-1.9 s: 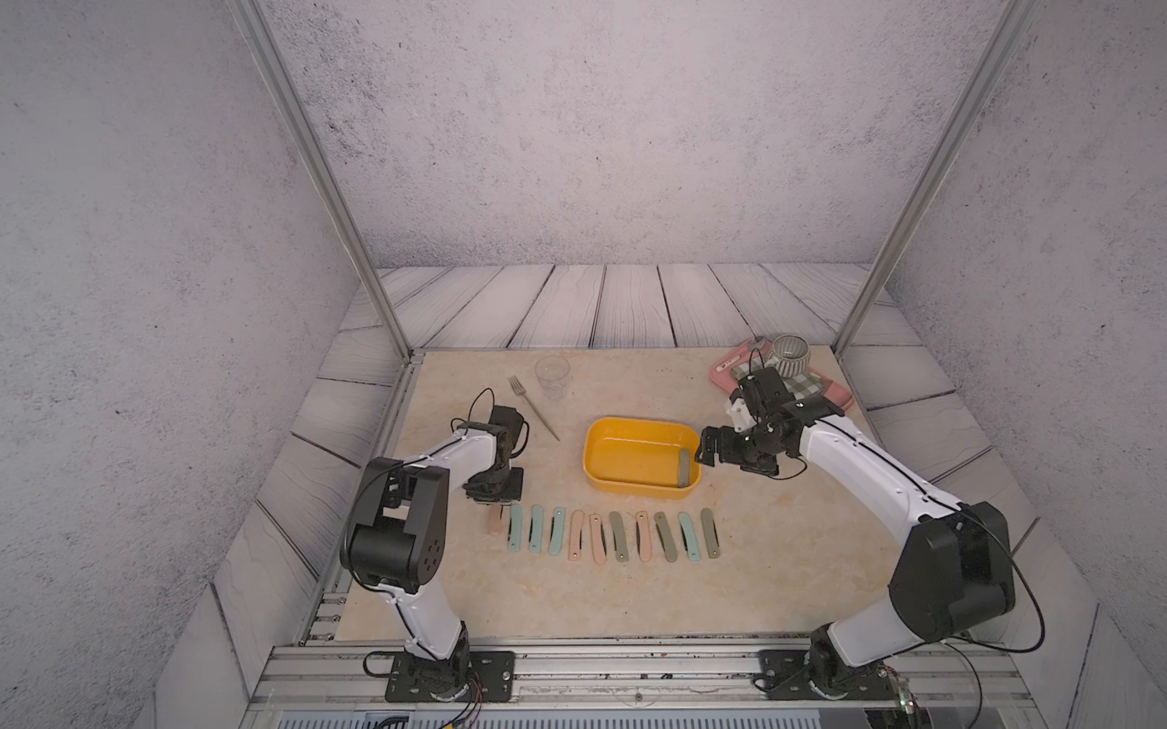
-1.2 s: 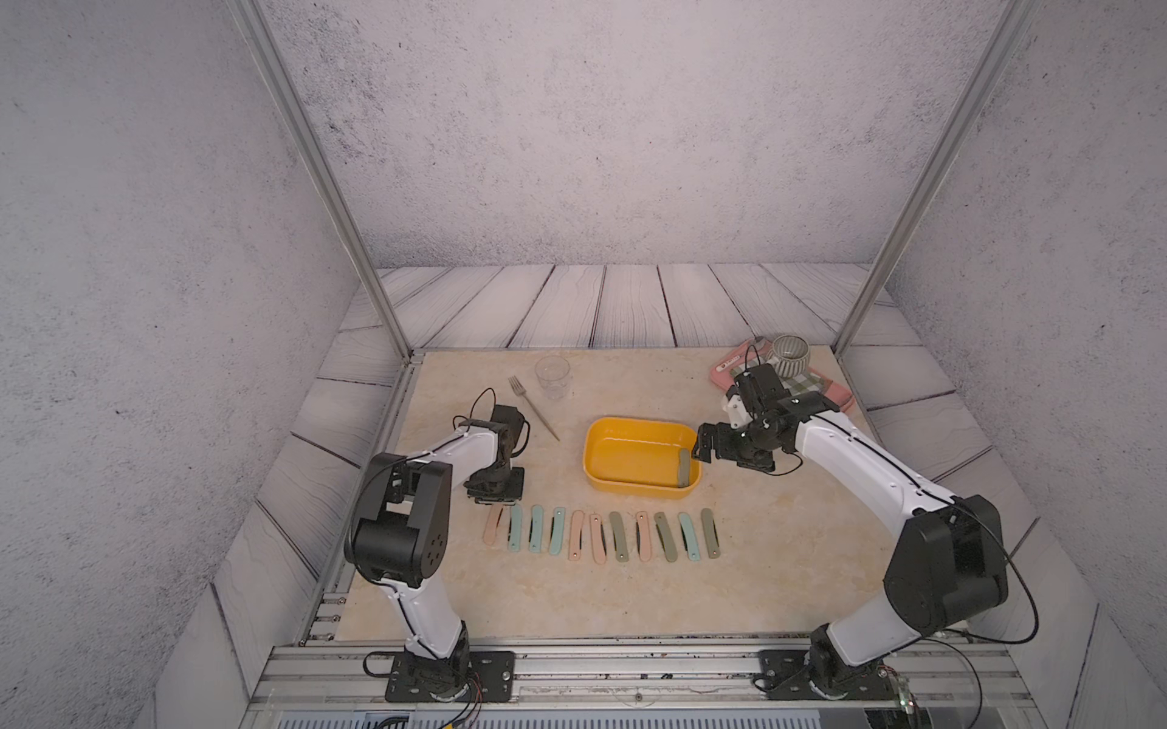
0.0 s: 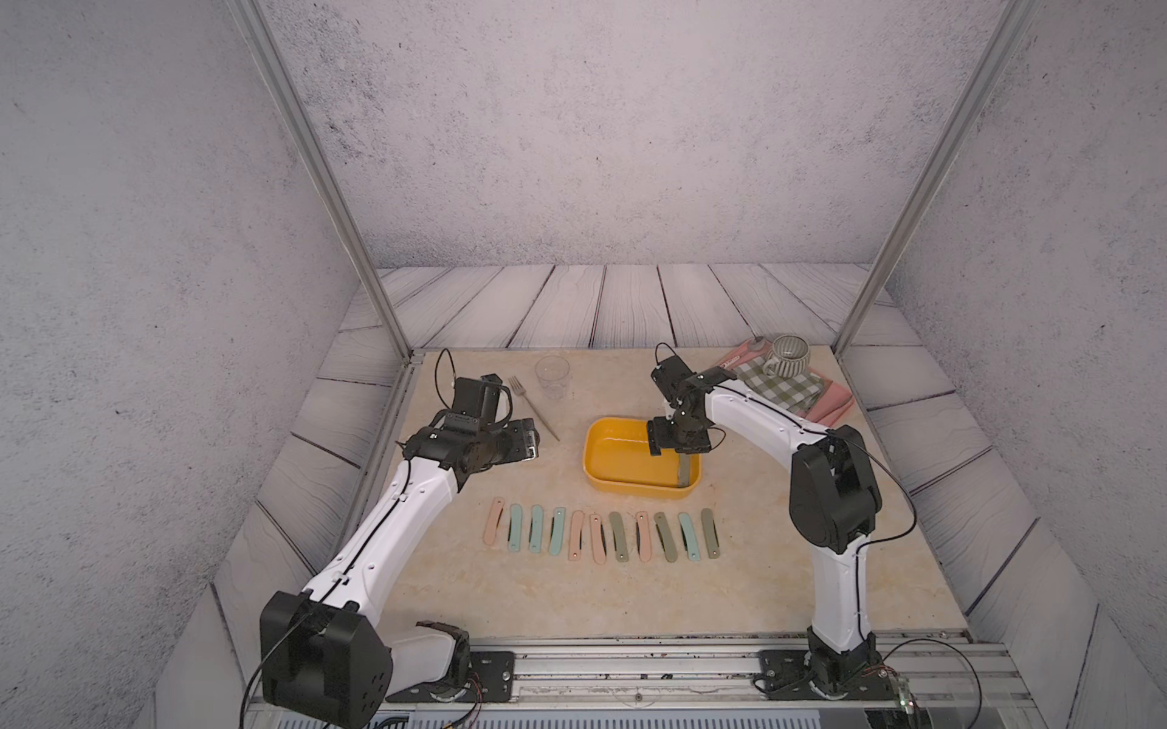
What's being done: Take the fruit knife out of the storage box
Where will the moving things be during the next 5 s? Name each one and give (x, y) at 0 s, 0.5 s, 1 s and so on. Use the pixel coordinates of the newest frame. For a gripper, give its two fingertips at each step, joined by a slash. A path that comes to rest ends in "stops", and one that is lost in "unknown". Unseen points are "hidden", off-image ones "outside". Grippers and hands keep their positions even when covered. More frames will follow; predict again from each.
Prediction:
green folding fruit knife: (684, 468) (687, 468) (682, 467) (675, 465) (677, 467) (677, 468) (672, 468) (666, 468) (665, 462) (668, 446) (691, 452)
robot's right gripper: (653, 452)/(687, 451) (652, 457)/(691, 460) (647, 454)/(685, 459) (639, 451)/(672, 454) (649, 451)/(675, 446) (653, 452)/(676, 448) (657, 459)/(673, 456) (658, 459)/(668, 457) (658, 456)/(668, 455) (658, 431)/(668, 430) (684, 432)/(694, 431)

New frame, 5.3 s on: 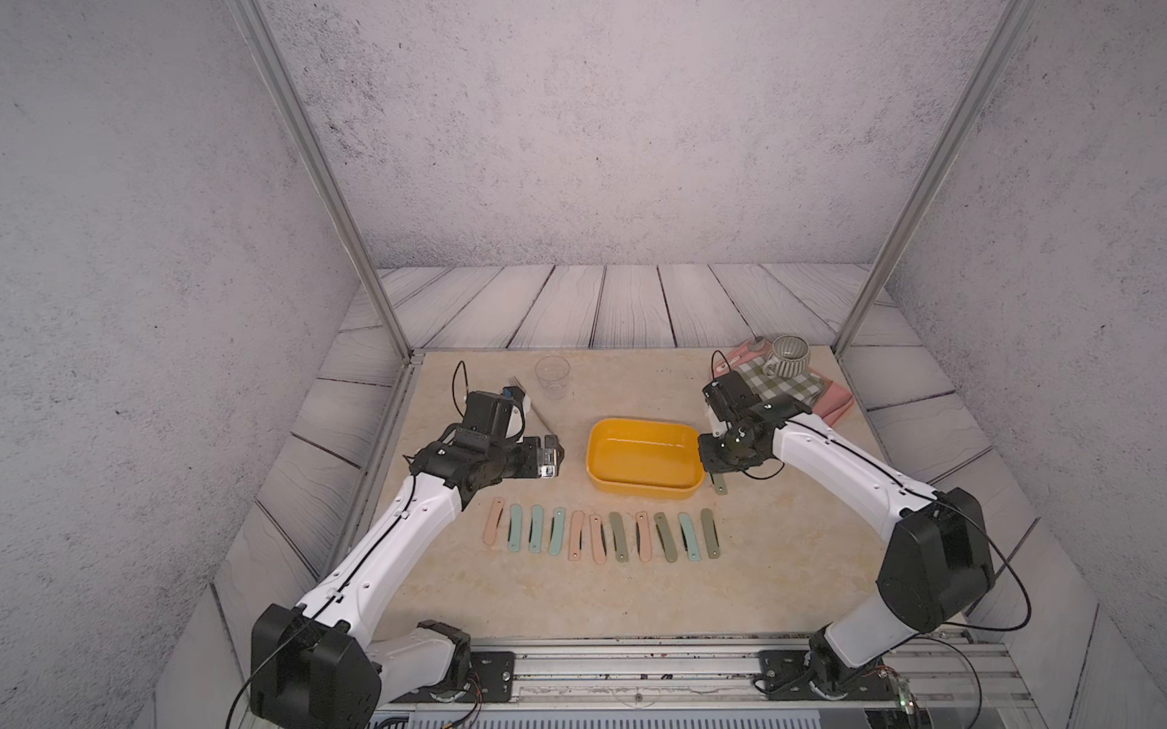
green folding fruit knife: (717, 474) (724, 499) (732, 523) stops
robot's left gripper: (518, 455)/(563, 454) (526, 458)/(571, 458) (528, 456)/(574, 456) (531, 456)/(576, 456) (532, 455)/(577, 455) (529, 446)/(576, 446) (521, 430)/(568, 429) (499, 424)/(546, 424) (471, 438)/(518, 434) (449, 440)/(495, 432) (427, 449)/(474, 441)
robot's right gripper: (708, 463)/(719, 462) (723, 504)/(734, 504) (728, 519)/(738, 519) (728, 519)/(740, 519) (726, 519)/(745, 520) (716, 493)/(753, 493) (725, 453)/(774, 453) (762, 421)/(812, 431) (801, 440)/(850, 457) (790, 438)/(837, 453) (781, 439)/(828, 450)

